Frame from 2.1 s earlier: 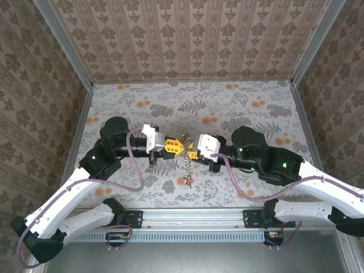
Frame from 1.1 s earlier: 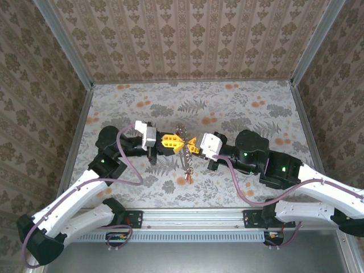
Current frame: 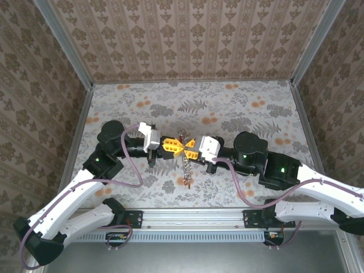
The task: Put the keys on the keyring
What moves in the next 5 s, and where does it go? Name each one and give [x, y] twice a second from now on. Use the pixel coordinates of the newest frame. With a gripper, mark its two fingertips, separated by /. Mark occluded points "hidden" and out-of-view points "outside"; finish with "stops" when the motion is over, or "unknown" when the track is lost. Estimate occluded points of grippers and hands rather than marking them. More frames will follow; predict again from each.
robot's right gripper: [185, 150]/[186, 146] [187, 147]/[187, 146] [190, 143]/[190, 143] [190, 146]/[190, 146] [189, 147]/[189, 147] [190, 148]/[190, 148] [189, 148]/[190, 147] [187, 151]/[188, 147] [188, 148]/[188, 147] stops

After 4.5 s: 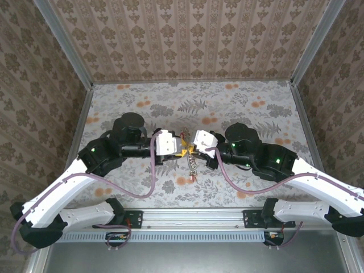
robot's right gripper: [189, 147]/[189, 147] [189, 148]/[190, 146] [190, 149]/[191, 145] [192, 146]/[192, 145] [192, 144]/[193, 143] [193, 147]/[194, 145] [192, 151]/[193, 148] [192, 150]/[192, 147] [196, 144]/[196, 144] [197, 141]/[197, 141] [197, 141]/[197, 141]

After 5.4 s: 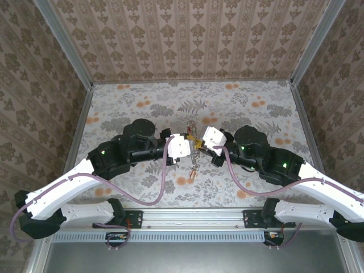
metal keyring plate with tagged keys: [193, 150] [195, 151] [192, 156] [193, 156] [194, 155] [194, 153] [193, 155] [191, 156] [185, 151] [178, 151] [185, 158]
robot's left gripper: [195, 142]/[195, 146] [193, 143]/[193, 143] [191, 147]/[191, 147] [192, 146]/[192, 146] [190, 143]/[191, 150] [193, 143]/[194, 149] [194, 146]/[194, 146] [193, 148]/[193, 148] [187, 140]/[187, 140] [181, 143]/[181, 143] [190, 152]/[190, 152]
robot's right gripper: [196, 142]/[197, 142] [197, 145]/[197, 144] [193, 150]/[194, 147] [193, 149]/[193, 147] [198, 144]/[198, 143] [196, 144]/[196, 144] [196, 147]/[197, 145] [196, 150]/[196, 147] [198, 151]/[201, 142] [205, 143]/[219, 128] [215, 142]/[234, 131]

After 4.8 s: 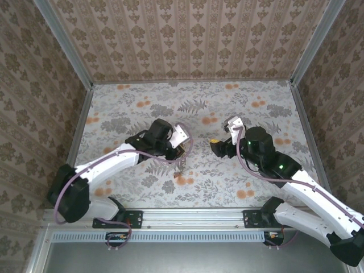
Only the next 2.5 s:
metal keyring plate with tagged keys: [181, 158] [191, 159] stops
robot's left gripper: [183, 151]/[183, 151] [197, 153]/[199, 155] [166, 128]/[182, 141] [109, 129]/[130, 129] stops
robot's right gripper: [212, 139]/[228, 128] [221, 139]/[242, 130] [234, 136]/[257, 133] [241, 135]/[262, 133] [245, 128]/[265, 128] [247, 125]/[267, 126]

